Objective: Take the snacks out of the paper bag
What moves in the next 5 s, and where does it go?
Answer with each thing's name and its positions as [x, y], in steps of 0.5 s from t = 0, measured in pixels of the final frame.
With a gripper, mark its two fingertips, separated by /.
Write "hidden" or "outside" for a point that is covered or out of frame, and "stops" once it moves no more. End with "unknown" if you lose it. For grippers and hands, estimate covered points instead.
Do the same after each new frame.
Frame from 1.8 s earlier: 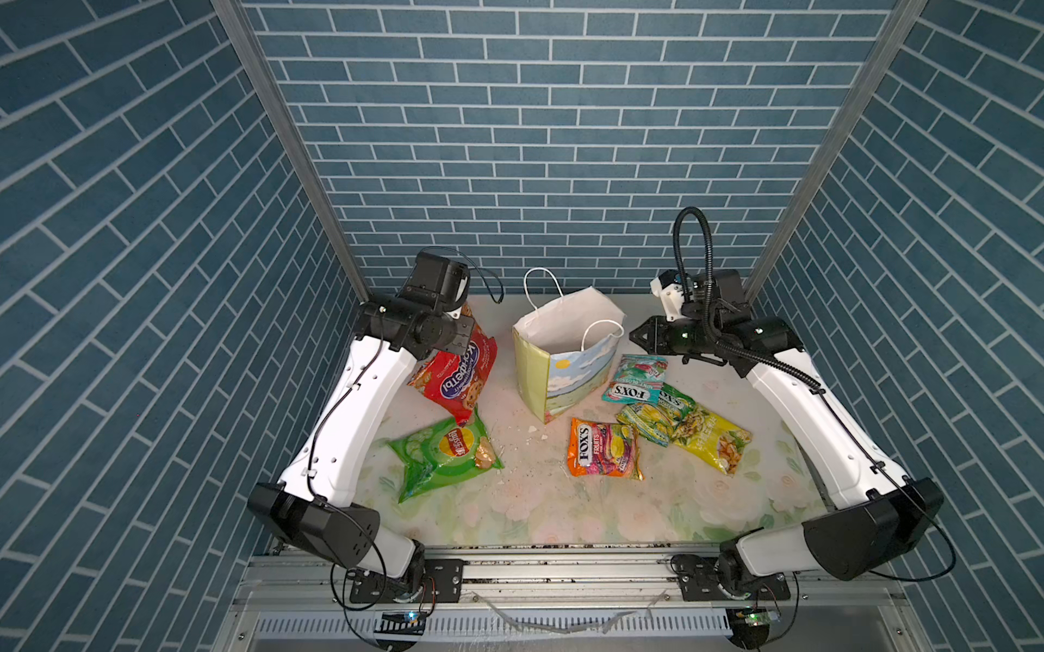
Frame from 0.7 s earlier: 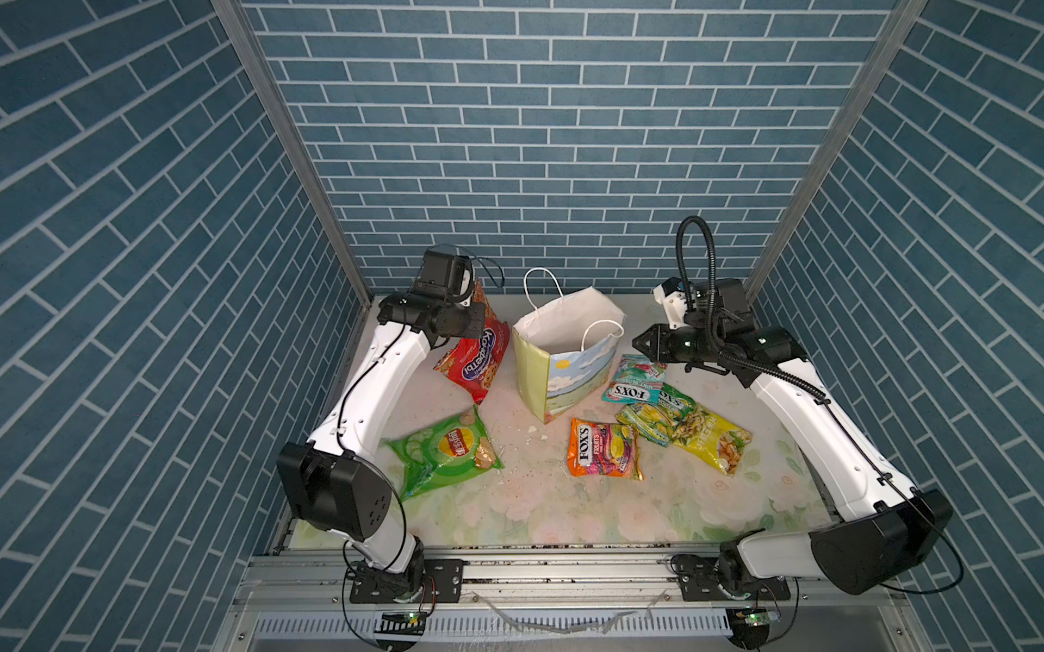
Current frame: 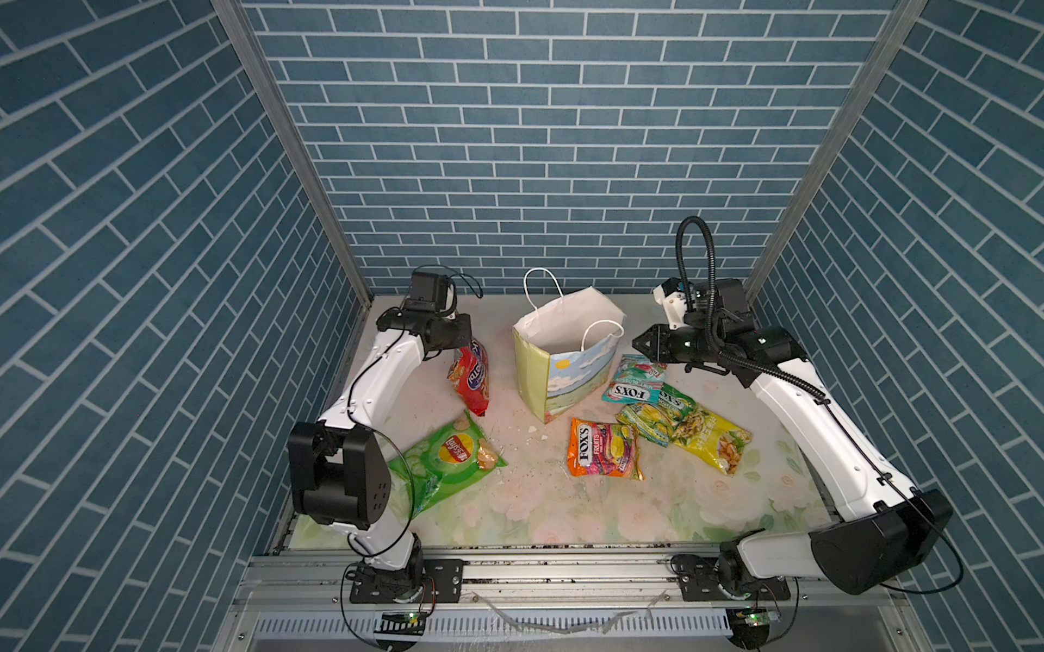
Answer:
red snack bag: [470, 372] [463, 373] [459, 373] [437, 382] [419, 390] stops
paper bag with handles: [566, 354] [566, 354] [566, 354] [566, 354] [566, 354] [566, 354] [566, 354] [566, 354] [566, 354] [565, 353] [548, 333]
left gripper: [463, 333]/[468, 336] [452, 335]/[456, 338] [445, 336]/[453, 339] [439, 317]/[450, 322] [493, 305]/[494, 316] [528, 313]/[522, 326] [540, 306]/[532, 321] [542, 309]/[535, 322] [544, 312]/[537, 322] [545, 315]/[540, 322] [539, 309]/[536, 313]

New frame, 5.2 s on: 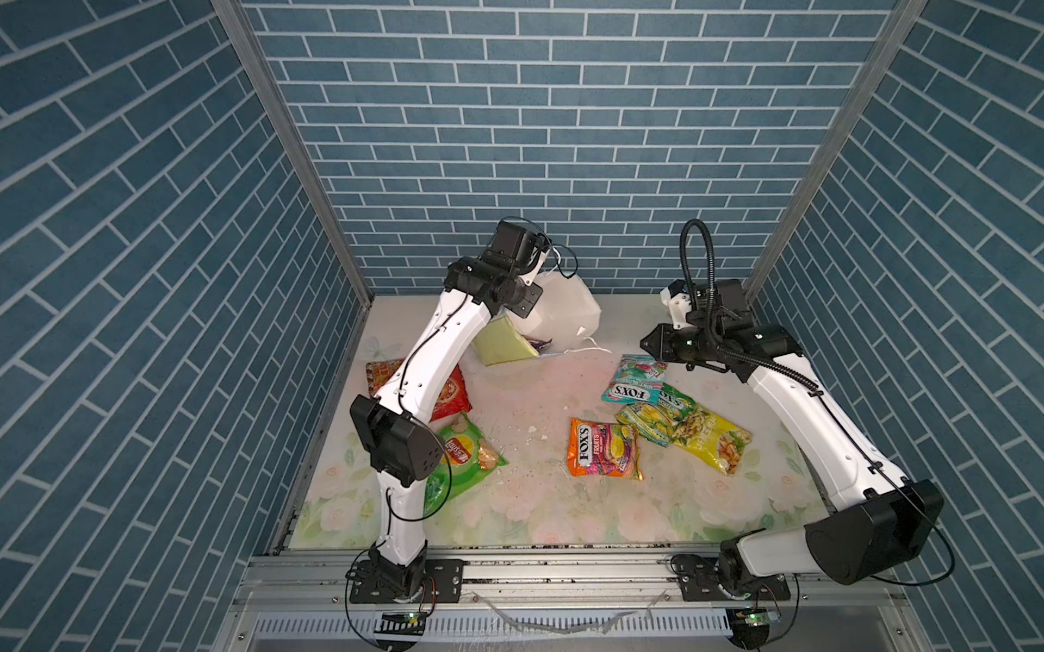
paper bag with handles: [537, 321] [537, 339] [538, 357] [539, 365] [543, 365] stops
left gripper: [535, 305]/[532, 308] [552, 336]/[549, 339] [569, 366]/[565, 370] [576, 378]/[573, 381] [584, 377]/[581, 380] [584, 377]/[581, 380] [584, 375]/[581, 378] [584, 372]/[581, 375] [586, 373]/[582, 377] [589, 370]/[586, 373] [592, 367]/[589, 370]
right gripper: [639, 341]/[639, 346] [621, 353]/[620, 360] [602, 366]/[600, 374] [587, 379]/[585, 388] [574, 381]/[571, 393] [564, 378]/[561, 389] [556, 372]/[552, 384] [550, 369]/[547, 379] [550, 372]/[548, 377] [564, 380]/[563, 385] [584, 378]/[582, 383]

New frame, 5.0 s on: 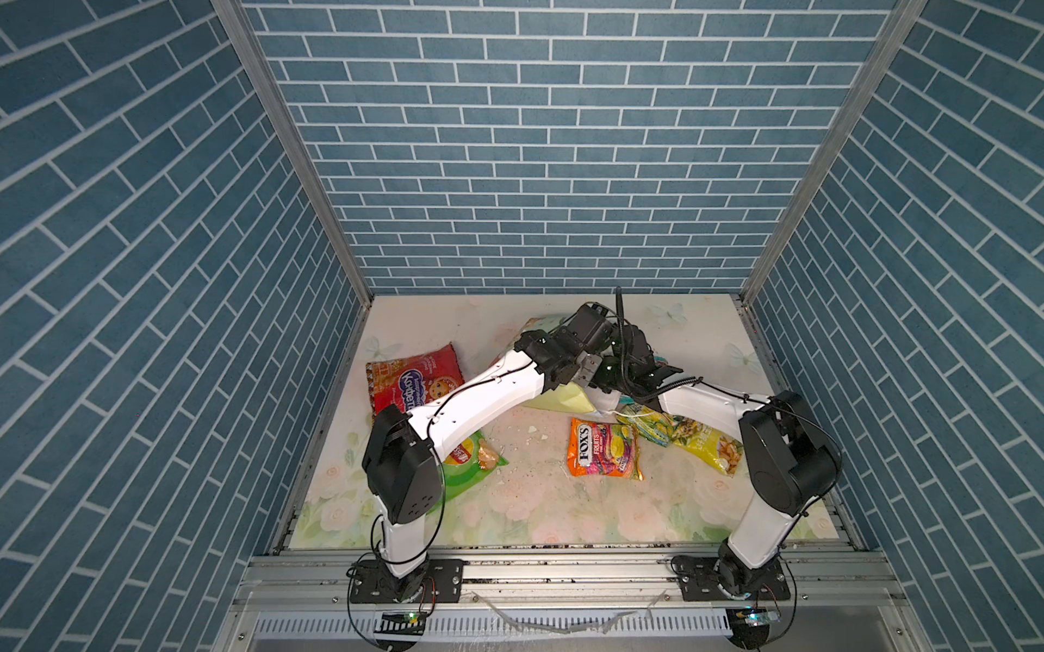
paper bag with handles: [550, 363] [551, 360] [553, 357] [554, 357] [556, 357] [557, 355] [561, 352] [563, 350] [557, 345] [551, 342] [540, 344]
purple Fox's candy packet: hidden hidden hidden [579, 375] [587, 371] [604, 360] [628, 343] [657, 327] [684, 320] [676, 333] [661, 350]
left gripper: [592, 367]/[589, 370] [593, 362]/[590, 365] [594, 357]/[590, 360] [588, 355]/[585, 358] [584, 350]/[581, 353] [583, 341]/[579, 344] [575, 335]/[572, 339] [564, 328]/[561, 332] [541, 321]/[538, 325] [524, 320]/[523, 325] [519, 318]/[517, 323]
right gripper: [584, 378]/[582, 383] [588, 372]/[587, 377] [592, 365]/[592, 370] [593, 361]/[593, 366] [600, 356]/[600, 361] [617, 344]/[617, 348] [642, 326]/[642, 331] [672, 310]/[672, 315] [700, 305]/[700, 310] [691, 316]/[691, 320] [673, 329]/[673, 334]

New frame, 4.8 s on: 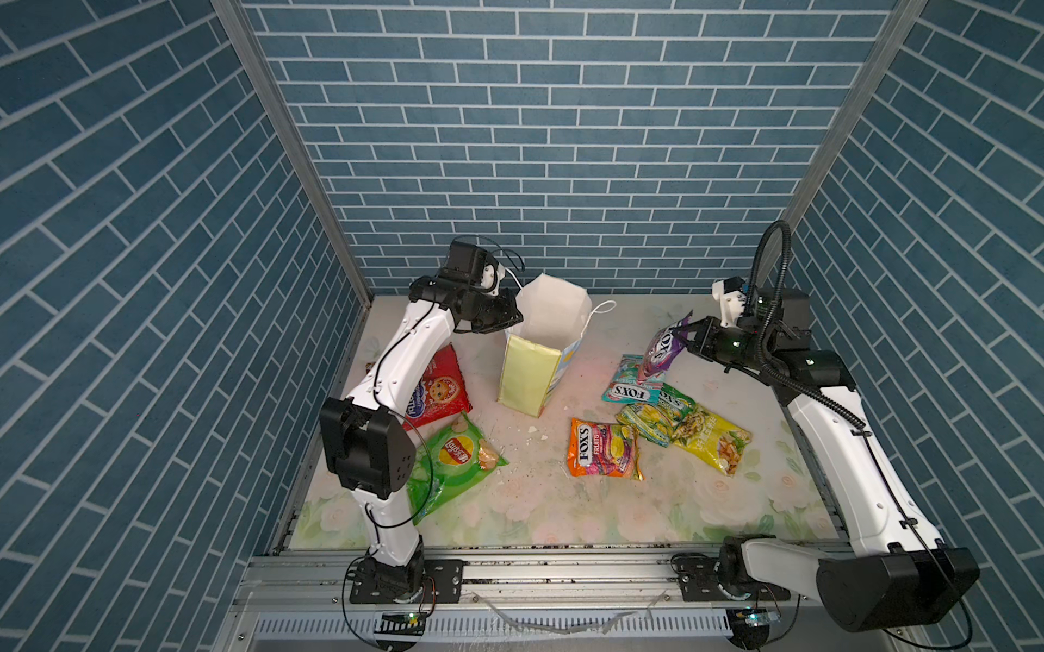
paper bag with handles: [543, 344] [535, 344] [528, 344] stops
purple Fox's candy packet: [662, 350] [659, 350] [657, 350] [657, 352] [643, 366] [608, 377] [594, 382] [587, 380] stops
left gripper: [520, 318]/[519, 323] [517, 319]/[515, 324] [516, 311]/[512, 323] [501, 307]/[499, 320] [487, 293]/[487, 308] [475, 293]/[475, 307] [470, 298]/[470, 313] [456, 309]/[459, 323] [447, 318]/[450, 331] [447, 321]/[451, 335] [449, 328]/[453, 341]
right gripper: [675, 329]/[675, 334] [671, 329]/[671, 334] [669, 329]/[669, 334] [669, 331]/[669, 336] [651, 343]/[651, 348] [616, 352]/[617, 357] [614, 360]/[616, 363] [611, 358]/[612, 362] [605, 368]/[610, 375] [626, 348]/[628, 357] [656, 339]/[656, 349]

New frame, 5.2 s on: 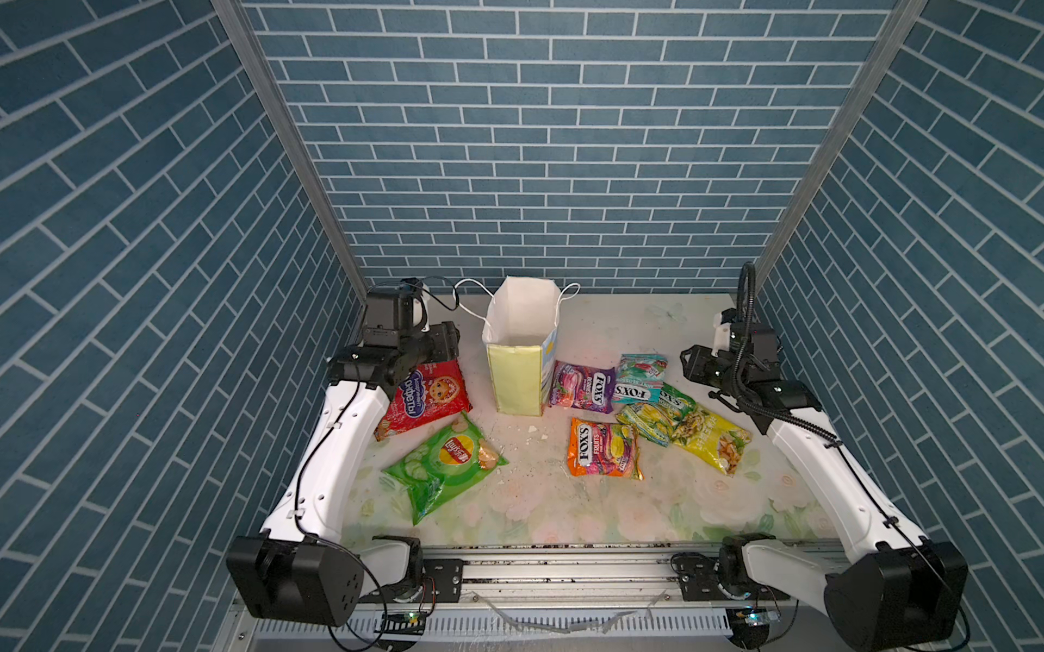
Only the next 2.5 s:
left gripper: [452, 334]/[457, 347] [453, 373]/[463, 381] [450, 397]/[462, 402] stops
right gripper: [684, 352]/[684, 363] [701, 366]/[700, 379] [710, 374]/[708, 387] [713, 394]/[708, 407] [706, 399]/[700, 412] [710, 386]/[701, 399]

